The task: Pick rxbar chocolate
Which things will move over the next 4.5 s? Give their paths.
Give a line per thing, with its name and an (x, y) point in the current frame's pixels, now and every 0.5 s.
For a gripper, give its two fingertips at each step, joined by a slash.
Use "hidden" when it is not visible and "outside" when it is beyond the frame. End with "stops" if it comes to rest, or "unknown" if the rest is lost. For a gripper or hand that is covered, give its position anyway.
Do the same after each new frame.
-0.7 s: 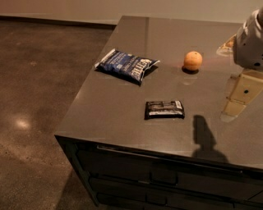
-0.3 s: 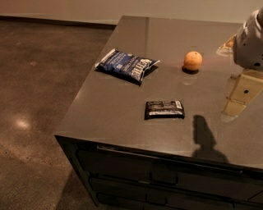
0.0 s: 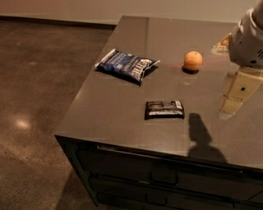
black chocolate bar: (164, 110) (164, 110) (164, 110) (164, 110) (164, 110) (164, 110) (165, 112) (166, 113) (168, 107) (169, 96)
robot gripper: (223, 117)/(214, 51) (212, 117)/(199, 57) (203, 120)/(189, 65) (195, 125)/(180, 73) (187, 130)/(172, 82) (179, 130)/(166, 88) (173, 124)/(165, 97) (170, 119)/(167, 103) (173, 112)/(170, 97) (174, 100)/(171, 86)

